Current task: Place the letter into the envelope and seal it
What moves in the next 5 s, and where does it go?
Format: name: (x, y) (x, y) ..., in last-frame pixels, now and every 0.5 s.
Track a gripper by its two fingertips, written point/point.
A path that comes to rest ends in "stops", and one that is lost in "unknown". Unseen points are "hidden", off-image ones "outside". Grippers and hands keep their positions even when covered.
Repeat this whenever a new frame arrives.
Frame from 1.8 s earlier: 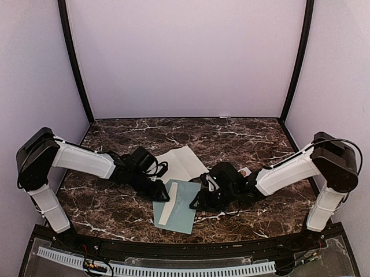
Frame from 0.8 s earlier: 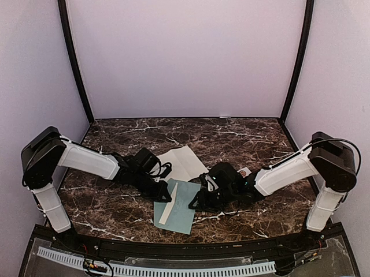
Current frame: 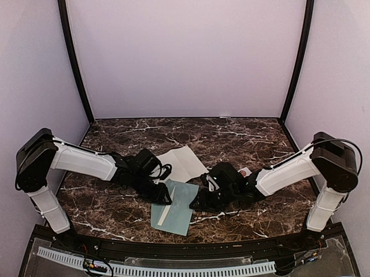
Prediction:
robot's left gripper: (165, 202)/(171, 203) (159, 211)/(166, 212) (160, 214)/(165, 214) (161, 217)/(165, 217) (162, 218)/(166, 218) (165, 218)/(168, 218) (161, 203)/(172, 204) (150, 162)/(167, 163) (144, 162)/(159, 161) (145, 168)/(158, 167) (147, 168)/(157, 167)
robot's right gripper: (190, 207)/(197, 208) (189, 213)/(197, 215) (186, 217)/(192, 219) (184, 217)/(191, 219) (184, 217)/(190, 218) (183, 217)/(190, 218) (185, 206)/(194, 208) (200, 173)/(215, 176) (209, 160)/(224, 162) (202, 163)/(216, 164) (198, 169)/(209, 169)

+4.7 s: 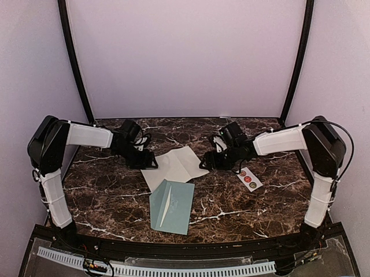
white paper letter: (173, 167) (172, 166) (171, 165) (169, 166) (175, 167) (177, 167) (176, 167) (174, 167) (172, 161) (177, 150) (174, 164)
robot's left gripper: (146, 168)/(157, 167) (147, 168)/(157, 167) (149, 168)/(159, 167) (151, 168)/(160, 166) (151, 168)/(160, 166) (151, 168)/(160, 166) (151, 168)/(160, 166) (152, 168)/(160, 166) (148, 166)/(159, 164) (135, 124)/(149, 126) (165, 115)/(172, 128)
robot's right gripper: (201, 166)/(213, 167) (197, 168)/(208, 169) (189, 171)/(200, 171) (181, 173)/(193, 172) (178, 163)/(193, 160) (186, 167)/(201, 163) (188, 173)/(199, 169) (190, 175)/(195, 173) (192, 168)/(192, 168) (192, 152)/(192, 152) (190, 163)/(190, 163)

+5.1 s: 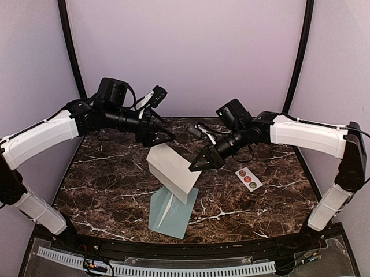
white paper letter: (173, 171) (174, 168) (177, 157) (178, 132) (175, 125) (174, 123) (169, 123) (167, 124) (165, 130) (169, 141) (173, 146)
robot's left gripper: (169, 125)/(175, 138) (168, 143)/(172, 152) (139, 124)/(154, 135) (152, 136)/(163, 133) (161, 126)/(163, 119) (165, 132)/(167, 123) (167, 129)/(163, 121) (165, 128)/(164, 125) (163, 134)/(163, 133) (167, 145)/(167, 145) (171, 149)/(170, 151)
robot's right gripper: (190, 170)/(190, 169) (195, 170)/(195, 170) (196, 163)/(196, 162) (191, 141)/(191, 141) (188, 138)/(188, 138) (188, 134)/(188, 134) (184, 141)/(184, 140) (184, 140)/(184, 140) (185, 142)/(189, 139) (178, 146)/(182, 141) (176, 146)/(176, 146)

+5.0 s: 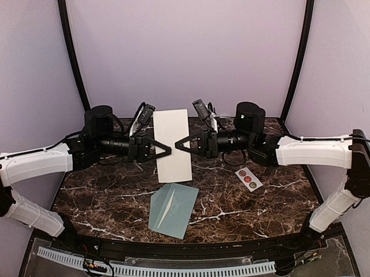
white paper letter: (172, 146) (177, 145) (167, 143) (149, 139) (141, 143) (143, 149) (146, 156) (146, 159) (152, 157) (146, 151) (146, 151)
robot's left gripper: (171, 150)/(170, 151) (167, 140)/(167, 141) (165, 144)/(165, 144) (141, 134)/(141, 134) (132, 138)/(132, 138) (134, 144)/(134, 144) (134, 149)/(134, 149) (134, 150)/(133, 150) (143, 150)/(143, 150) (138, 147)/(139, 147) (138, 147)/(138, 147)
robot's right gripper: (176, 146)/(176, 146) (181, 144)/(181, 144) (187, 141)/(192, 138) (187, 184)/(200, 174) (173, 218)/(187, 204) (176, 221)/(188, 208) (183, 204)/(195, 193) (183, 194)/(195, 184) (183, 188)/(196, 178) (174, 222)/(189, 205) (179, 235)/(192, 216)

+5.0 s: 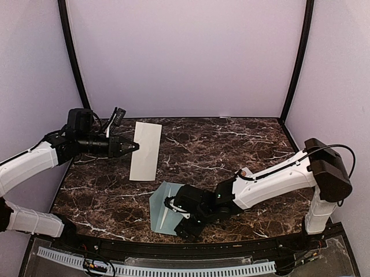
light blue envelope: (171, 209) (171, 208) (169, 203) (168, 200) stops
white paper letter: (146, 151) (146, 156) (149, 167) (152, 182) (160, 180) (166, 179) (168, 172) (171, 158) (172, 142) (176, 150) (180, 181)
robot's left gripper: (138, 147)/(138, 147) (138, 148)/(139, 148) (141, 152)/(141, 152) (146, 179)/(146, 178) (154, 174)/(154, 174) (157, 172)/(157, 172) (157, 171)/(156, 172) (150, 152)/(153, 154) (152, 141)/(149, 141) (154, 152)/(154, 152) (164, 187)/(164, 188)
robot's right gripper: (178, 235)/(192, 215) (180, 236)/(192, 215) (181, 227)/(194, 207) (184, 217)/(199, 200) (178, 183)/(192, 176) (173, 165)/(182, 158) (171, 164)/(171, 164) (185, 133)/(185, 133) (186, 121)/(186, 121) (194, 129)/(203, 126) (184, 165)/(193, 154)

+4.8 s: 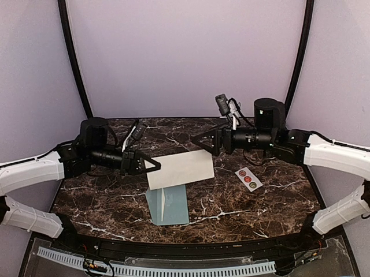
white paper letter: (180, 170) (181, 194) (181, 204) (183, 199) (178, 155) (171, 135) (170, 133) (163, 165) (154, 188) (151, 193) (151, 195)
robot's left gripper: (160, 167)/(160, 167) (163, 193)/(163, 193) (162, 195)/(162, 195) (164, 190)/(164, 194) (158, 155)/(162, 162) (166, 143)/(163, 145) (164, 137)/(163, 137) (156, 163)/(156, 163) (148, 192)/(148, 192) (143, 197)/(144, 196) (143, 197)/(143, 196)
robot's right gripper: (192, 141)/(204, 134) (185, 190)/(189, 182) (184, 196)/(185, 193) (184, 196)/(184, 195) (187, 151)/(188, 151) (181, 130)/(182, 130) (180, 129)/(180, 129) (188, 146)/(199, 145) (183, 178)/(197, 179) (181, 189)/(194, 190) (177, 194)/(191, 196)

